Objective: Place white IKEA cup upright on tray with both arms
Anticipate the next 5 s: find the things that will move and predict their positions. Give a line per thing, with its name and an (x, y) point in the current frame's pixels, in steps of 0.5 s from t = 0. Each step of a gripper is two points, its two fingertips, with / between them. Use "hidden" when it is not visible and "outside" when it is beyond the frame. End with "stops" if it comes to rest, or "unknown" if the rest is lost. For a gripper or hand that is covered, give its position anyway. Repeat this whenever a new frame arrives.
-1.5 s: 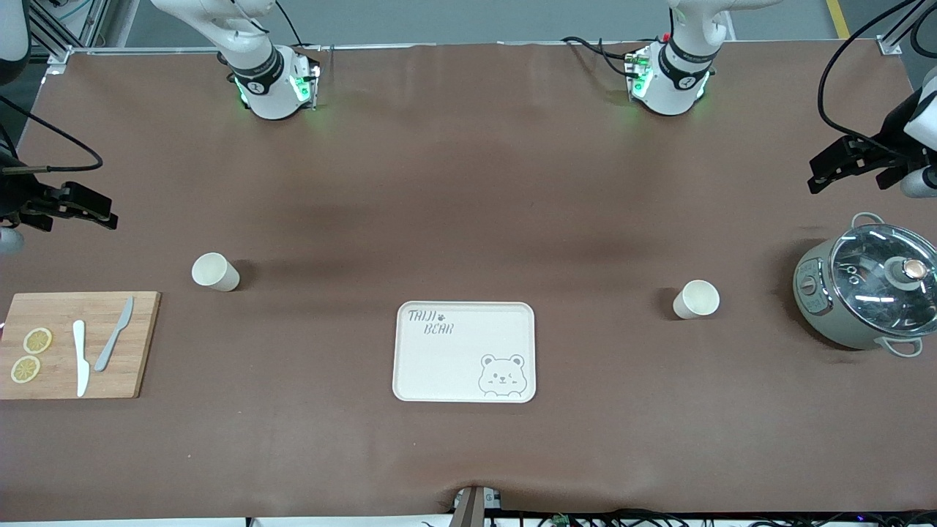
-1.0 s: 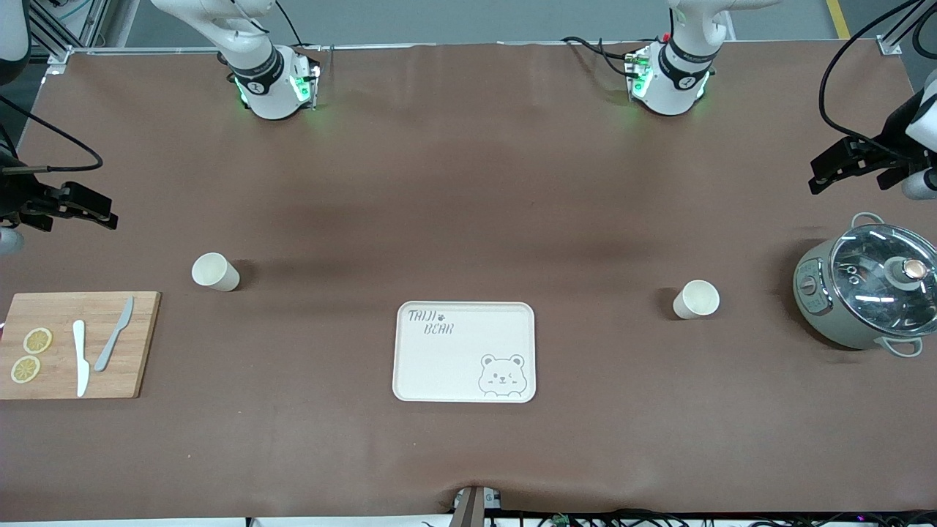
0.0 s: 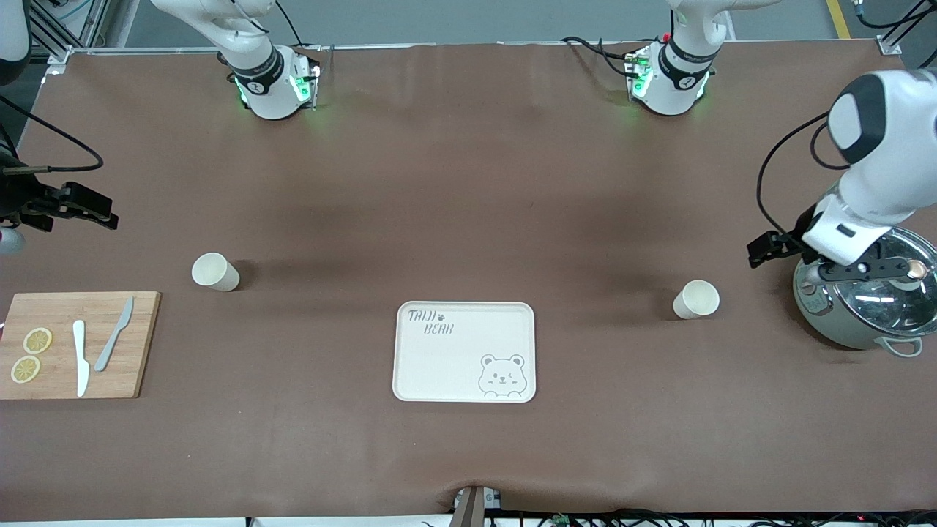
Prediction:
white cup: (695, 300) (695, 300) (695, 300) (690, 301) (684, 302) (649, 304) (576, 309) (521, 316) (513, 321) stops
white cup: (215, 272) (215, 272) (215, 272) (215, 272) (215, 272) (215, 272) (215, 272) (215, 272) (215, 272) (224, 279) (263, 288)
robot's left gripper: (754, 264)/(803, 260) (735, 280)/(778, 276) (707, 291)/(740, 288) (701, 293)/(724, 291) (707, 295)/(708, 295) (674, 302)/(675, 302) (579, 304)/(580, 304) (528, 310)/(529, 310) (521, 317)/(527, 314) (518, 336)/(547, 320) (626, 360)/(666, 337)
robot's right gripper: (55, 226)/(115, 224) (91, 249)/(147, 245) (111, 256)/(164, 253) (106, 257)/(153, 262) (123, 272)/(165, 284) (150, 274)/(187, 287) (169, 255)/(202, 267) (178, 263)/(205, 273) (196, 268)/(203, 271) (207, 272)/(208, 272) (249, 279)/(249, 280)

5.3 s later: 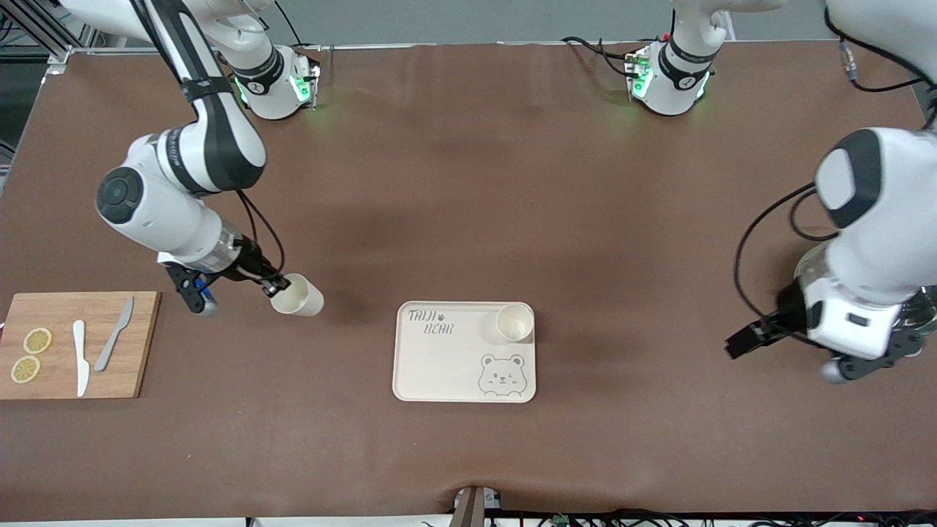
white cup: (297, 296) (373, 306) (406, 318) (410, 321) (415, 322) stops
robot's left gripper: (727, 354)/(770, 334) (819, 295)/(869, 278) (818, 225)/(873, 210) (780, 167)/(838, 158) (831, 163)/(894, 160) (796, 153)/(858, 149) (792, 153)/(854, 150) (787, 155)/(849, 153) (791, 154)/(854, 151) (788, 158)/(850, 156) (781, 157)/(844, 156)
robot's right gripper: (283, 284)/(284, 284) (363, 292)/(364, 293) (399, 304)/(399, 305) (405, 308)/(405, 309) (410, 312)/(410, 313) (407, 306)/(415, 319) (390, 290)/(412, 322) (353, 280)/(385, 313) (245, 267)/(275, 304) (118, 217)/(167, 230) (91, 180)/(148, 171)

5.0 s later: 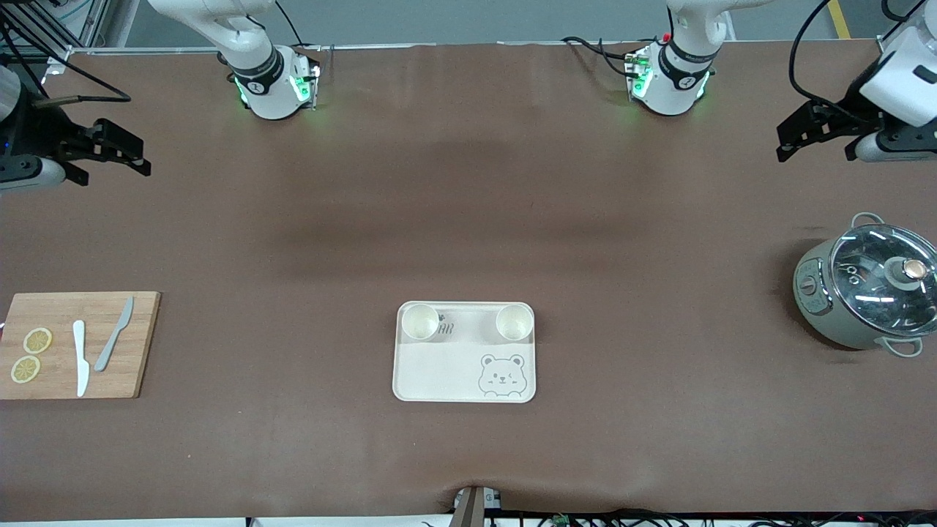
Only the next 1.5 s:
robot's left gripper: (781, 157)/(844, 156) (778, 161)/(841, 160) (787, 150)/(852, 148) (796, 151)/(862, 149)
robot's right gripper: (91, 180)/(148, 171) (50, 187)/(110, 181) stops

